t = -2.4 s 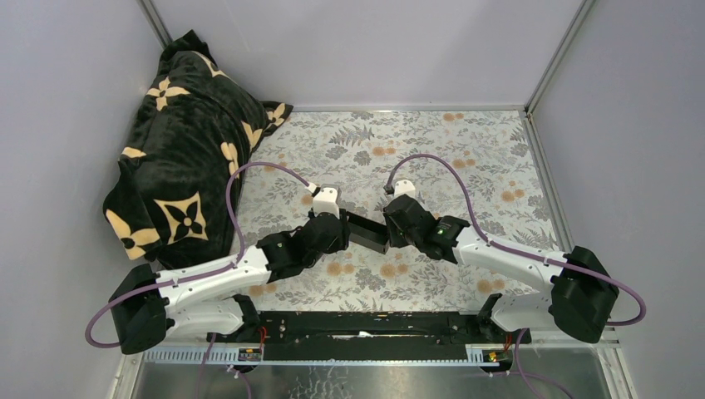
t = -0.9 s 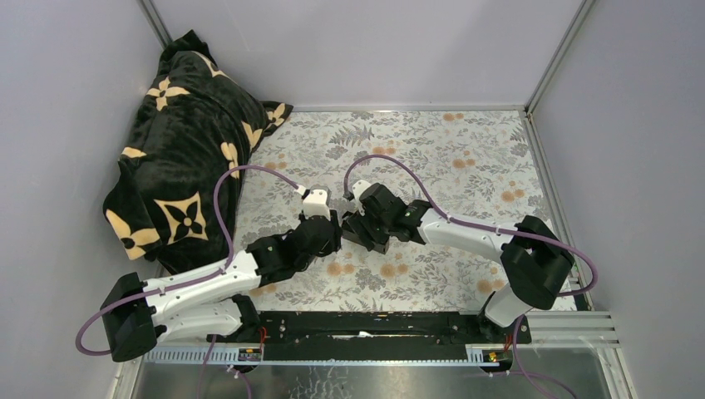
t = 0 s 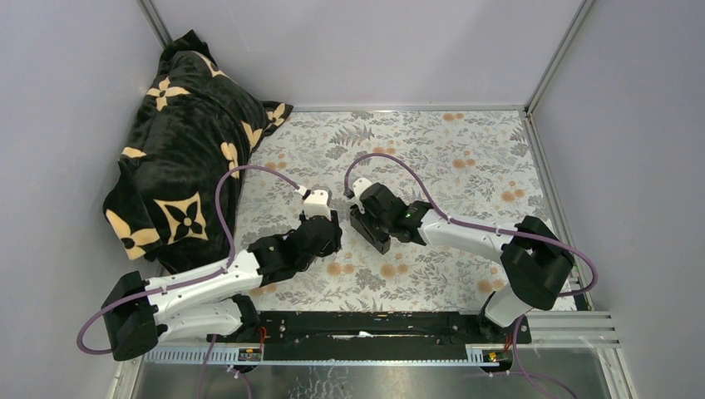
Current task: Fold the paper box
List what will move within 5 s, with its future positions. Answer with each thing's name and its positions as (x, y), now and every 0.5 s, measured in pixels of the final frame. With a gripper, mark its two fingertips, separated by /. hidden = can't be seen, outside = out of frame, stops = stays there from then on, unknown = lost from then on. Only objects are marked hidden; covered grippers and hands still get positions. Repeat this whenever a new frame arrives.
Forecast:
black paper box: (369, 230) (370, 235) (375, 253) (377, 266) stops
robot's left gripper: (331, 230)/(341, 231) (320, 220)/(340, 222) (329, 224)/(341, 226) (344, 235)/(348, 237) (347, 238)/(352, 241) (351, 244)/(356, 246) (352, 244)/(357, 247) (355, 244)/(358, 246) (356, 244)/(358, 245) stops
robot's right gripper: (368, 230)/(374, 225) (368, 236)/(373, 230) (376, 254)/(380, 247) (379, 268)/(383, 261) stops

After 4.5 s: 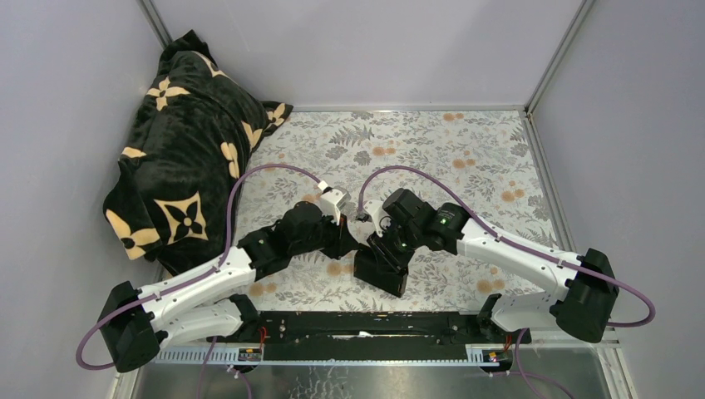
black paper box: (380, 271) (379, 267) (380, 265) (381, 262) (382, 258) stops
robot's left gripper: (358, 244)/(358, 244) (360, 241)/(360, 241) (360, 239)/(360, 239) (359, 240)/(359, 240) (355, 232)/(360, 235) (347, 215)/(355, 219) (359, 220)/(362, 223) (360, 222)/(363, 226) (363, 222)/(366, 225) stops
robot's right gripper: (379, 270)/(384, 263) (378, 266)/(383, 259) (379, 264)/(384, 257) (380, 259)/(385, 253) stops

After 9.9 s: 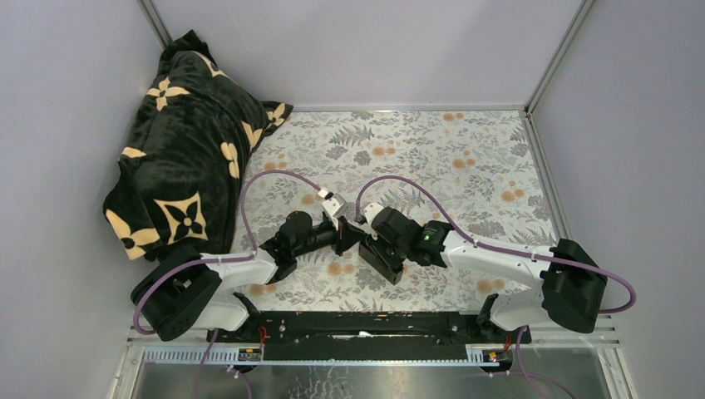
robot's right gripper: (379, 261)/(385, 255) (379, 261)/(385, 255) (379, 261)/(385, 255) (379, 261)/(385, 255) (379, 261)/(385, 255) (379, 261)/(385, 255) (377, 263)/(389, 253) (375, 259)/(393, 246) (395, 246)/(417, 238) (420, 255)/(431, 254) (416, 273)/(423, 273)

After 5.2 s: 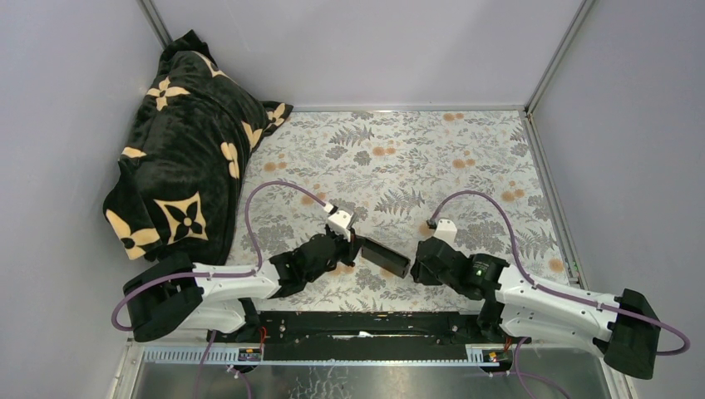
robot's right gripper: (411, 271)/(419, 271) (412, 263)/(419, 263) (414, 255)/(421, 256) (414, 259)/(420, 260) (411, 264)/(418, 264) (411, 258)/(418, 259) (411, 245)/(417, 246) (424, 238)/(429, 238) (414, 253)/(419, 251) stops

